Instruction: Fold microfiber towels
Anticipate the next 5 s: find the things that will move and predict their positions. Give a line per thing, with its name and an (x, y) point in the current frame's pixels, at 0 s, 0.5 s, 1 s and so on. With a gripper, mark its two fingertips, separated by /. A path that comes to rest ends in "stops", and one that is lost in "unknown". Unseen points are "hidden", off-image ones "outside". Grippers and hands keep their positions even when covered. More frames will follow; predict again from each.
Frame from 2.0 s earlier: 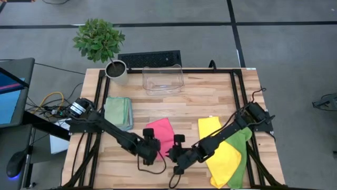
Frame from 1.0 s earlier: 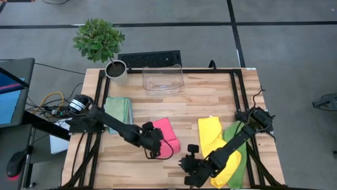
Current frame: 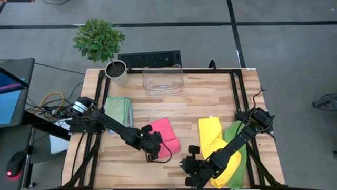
pink microfiber towel: (163, 139) (163, 139) (161, 137) (159, 136) (158, 136) stops
robot's left gripper: (157, 142)/(157, 144) (156, 142)/(157, 144) (152, 142)/(152, 142) (147, 139)/(147, 139) (147, 138)/(147, 138) (144, 140)/(144, 140) (146, 135)/(146, 135) (146, 135)/(147, 138) (147, 132)/(150, 140) (153, 146)/(153, 147) (153, 147)/(153, 148)
robot's right gripper: (180, 165)/(180, 162) (180, 165)/(180, 162) (180, 165)/(180, 162) (176, 164)/(176, 161) (163, 150)/(164, 147) (163, 148)/(164, 146) (163, 149)/(164, 147) (163, 149)/(164, 147) (163, 149)/(163, 147) (163, 149)/(163, 146) (157, 144)/(157, 142)

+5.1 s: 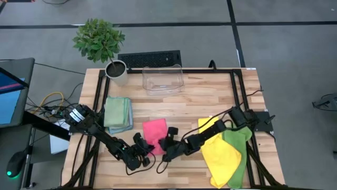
robot's left gripper: (153, 147)/(153, 148) (150, 142)/(150, 143) (150, 142)/(151, 143) (150, 142)/(151, 142) (150, 141)/(151, 142) (152, 142)/(152, 143) (153, 143)/(153, 144) (155, 152)/(155, 152) (156, 156)/(156, 156) (156, 157)/(156, 157) (152, 141)/(152, 141)
robot's right gripper: (159, 143)/(159, 141) (160, 143)/(161, 141) (160, 143)/(161, 141) (159, 142)/(160, 140) (167, 139)/(168, 137) (164, 147)/(165, 145) (166, 148)/(167, 146) (166, 148)/(167, 146) (165, 150)/(166, 148) (162, 152)/(163, 150) (162, 152)/(163, 150)

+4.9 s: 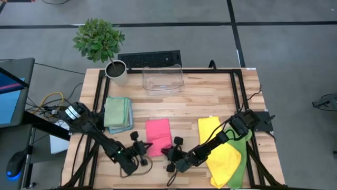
robot's left gripper: (153, 144)/(153, 144) (150, 142)/(150, 142) (150, 149)/(150, 149) (153, 148)/(154, 154) (153, 149)/(154, 154) (146, 152)/(146, 158) (149, 151)/(149, 152) (152, 154)/(152, 154) (150, 153)/(150, 153) (151, 156)/(150, 160) (150, 151)/(151, 155)

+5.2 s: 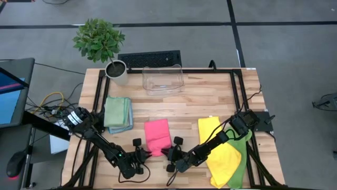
robot's left gripper: (150, 152)/(150, 154) (148, 154)/(148, 156) (151, 157)/(150, 161) (151, 155)/(151, 158) (150, 155)/(150, 156) (150, 156)/(150, 156) (150, 156)/(150, 156) (150, 155)/(150, 155) (151, 155)/(151, 155) (151, 155)/(151, 155) (153, 153)/(153, 153)
robot's right gripper: (163, 151)/(163, 149) (162, 151)/(163, 149) (162, 150)/(163, 148) (162, 150)/(163, 148) (162, 151)/(163, 149) (171, 160)/(171, 156) (172, 156)/(171, 149) (172, 153)/(172, 147) (170, 155)/(169, 149) (169, 154)/(169, 149) (171, 154)/(171, 153)

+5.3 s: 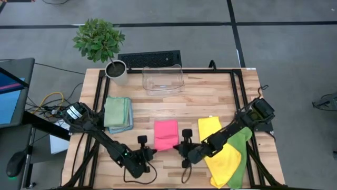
pink microfiber towel: (166, 135) (167, 127) (167, 123) (166, 119) (164, 114) (163, 112) stops
robot's left gripper: (156, 150)/(156, 150) (160, 135)/(160, 135) (159, 121)/(159, 121) (157, 114)/(157, 114) (156, 105)/(156, 105) (156, 101)/(157, 102) (156, 100)/(158, 104) (158, 105)/(158, 105) (157, 98)/(157, 100) (158, 98)/(159, 103) (156, 101)/(156, 105)
robot's right gripper: (173, 147)/(173, 147) (173, 137)/(173, 137) (174, 126)/(174, 125) (173, 118)/(173, 117) (173, 112)/(174, 109) (172, 112)/(173, 106) (171, 113)/(173, 105) (171, 114)/(171, 113) (172, 112)/(174, 105) (171, 112)/(173, 103) (171, 112)/(172, 106)

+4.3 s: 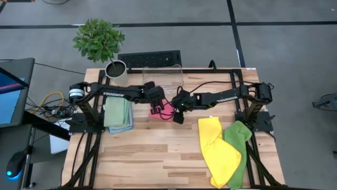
pink microfiber towel: (162, 111) (162, 110) (162, 110) (163, 122) (165, 133) (163, 137) (162, 139) stops
robot's left gripper: (158, 96)/(159, 101) (157, 100)/(157, 105) (156, 102)/(156, 103) (155, 110)/(155, 110) (152, 136)/(152, 136) (150, 148)/(150, 148) (150, 153)/(150, 153) (148, 155)/(148, 155) (146, 152)/(146, 158) (148, 146)/(151, 153) (155, 142)/(157, 147)
robot's right gripper: (171, 112)/(173, 103) (171, 114)/(173, 105) (171, 111)/(171, 111) (167, 122)/(167, 122) (165, 143)/(165, 143) (167, 162)/(166, 156) (160, 153)/(160, 147) (161, 156)/(162, 152) (161, 156)/(161, 152) (159, 152)/(160, 148) (161, 150)/(161, 146)

